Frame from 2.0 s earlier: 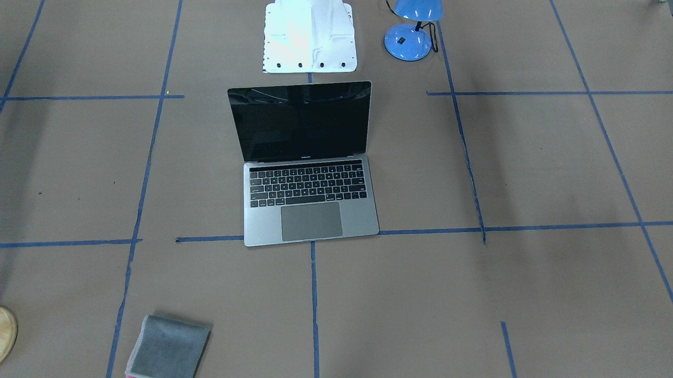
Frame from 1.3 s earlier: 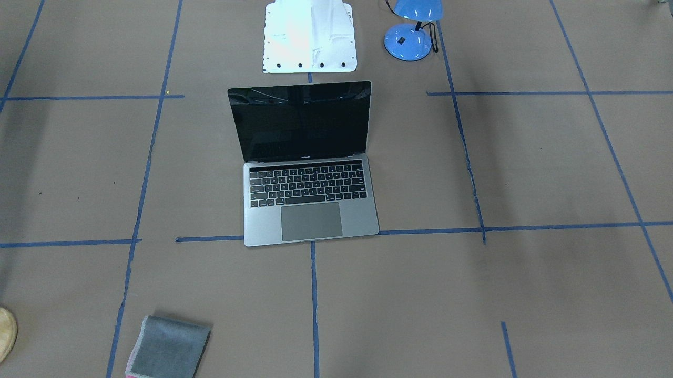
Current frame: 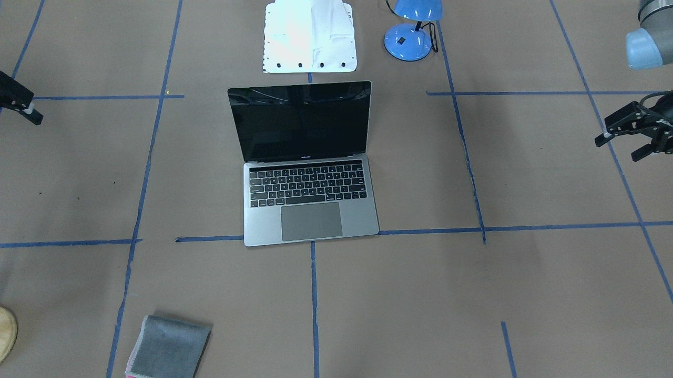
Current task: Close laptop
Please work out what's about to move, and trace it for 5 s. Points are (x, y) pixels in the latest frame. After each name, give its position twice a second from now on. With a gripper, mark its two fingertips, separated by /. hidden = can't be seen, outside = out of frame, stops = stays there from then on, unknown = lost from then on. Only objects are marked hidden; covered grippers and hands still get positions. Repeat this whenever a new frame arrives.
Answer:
silver laptop: (306, 163) (306, 163) (306, 163) (306, 163) (306, 163) (306, 163) (306, 163) (306, 163) (306, 168) (307, 173) (307, 179)
robot's left gripper: (632, 158)/(598, 145) (543, 139)/(515, 126) (467, 110)/(441, 96) (431, 96)/(405, 79) (397, 85)/(385, 77) (367, 74)/(367, 74) (359, 71)/(359, 71) (359, 72)/(358, 72) (360, 77)/(360, 77) (364, 86)/(363, 86) (362, 103)/(361, 102)
robot's right gripper: (43, 124)/(2, 132) (123, 110)/(90, 120) (180, 90)/(150, 101) (212, 74)/(184, 87) (229, 65)/(211, 74) (236, 66)/(232, 68) (240, 69)/(240, 69) (236, 86)/(236, 86) (241, 97)/(241, 97) (241, 106)/(241, 106) (241, 129)/(241, 129)

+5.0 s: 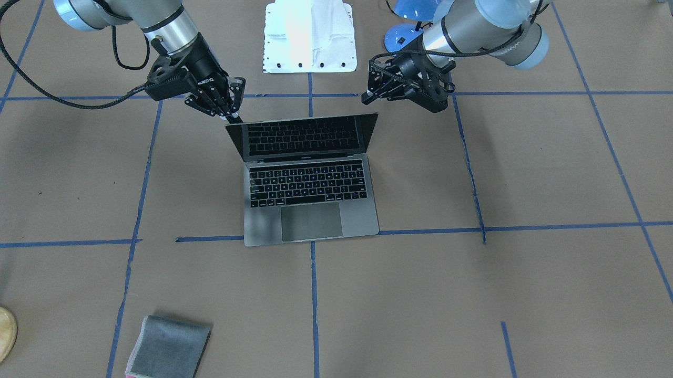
silver laptop: (307, 178) (308, 189) (309, 196) stops
robot's left gripper: (362, 101)/(362, 101) (360, 117)/(359, 117) (365, 148)/(365, 148) (366, 178)/(365, 178) (373, 205)/(372, 205) (372, 215)/(371, 215) (374, 213)/(373, 214) (435, 198)/(406, 201) (557, 192)/(513, 188) outside/(651, 159) outside/(671, 129)
robot's right gripper: (241, 128)/(241, 128) (242, 146)/(242, 146) (239, 168)/(239, 168) (240, 189)/(239, 189) (247, 212)/(246, 212) (250, 224)/(250, 224) (254, 224)/(248, 223) (204, 226)/(173, 225) (85, 209)/(36, 214) outside outside

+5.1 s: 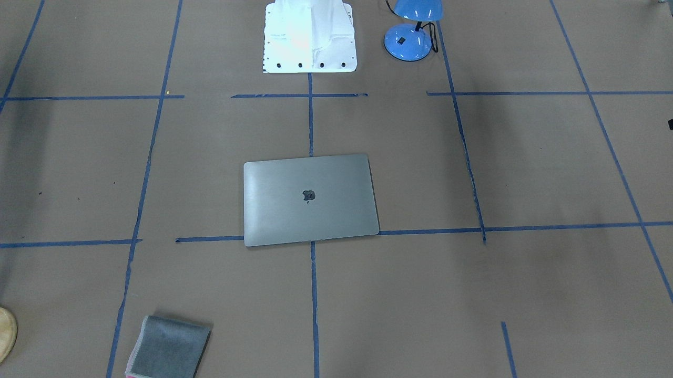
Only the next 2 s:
robot's left gripper: outside/(669, 126) outside/(668, 120) outside outside outside

